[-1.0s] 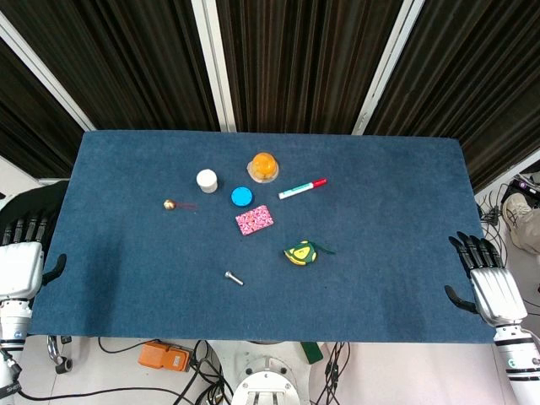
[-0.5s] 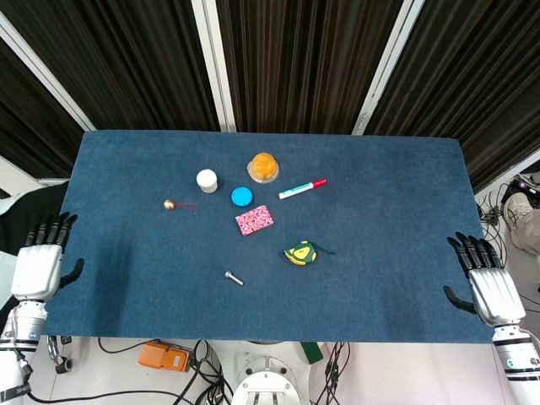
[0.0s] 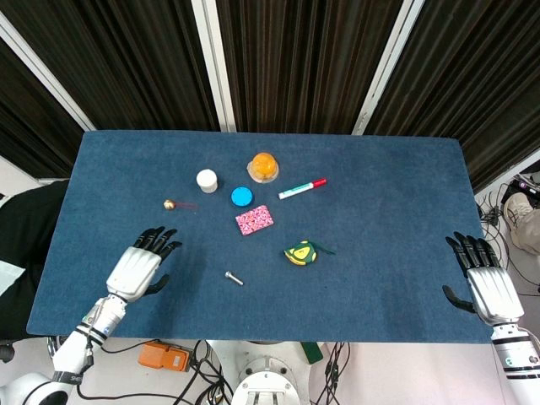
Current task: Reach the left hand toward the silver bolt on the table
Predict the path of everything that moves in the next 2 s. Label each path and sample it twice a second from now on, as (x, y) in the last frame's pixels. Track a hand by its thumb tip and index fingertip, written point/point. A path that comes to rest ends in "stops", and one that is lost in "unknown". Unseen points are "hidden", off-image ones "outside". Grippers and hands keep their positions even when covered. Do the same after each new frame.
left robot hand: (167, 275)/(181, 244) (202, 283)/(213, 263) (221, 288)/(232, 272) (227, 287)/(235, 275) (229, 285)/(234, 277)

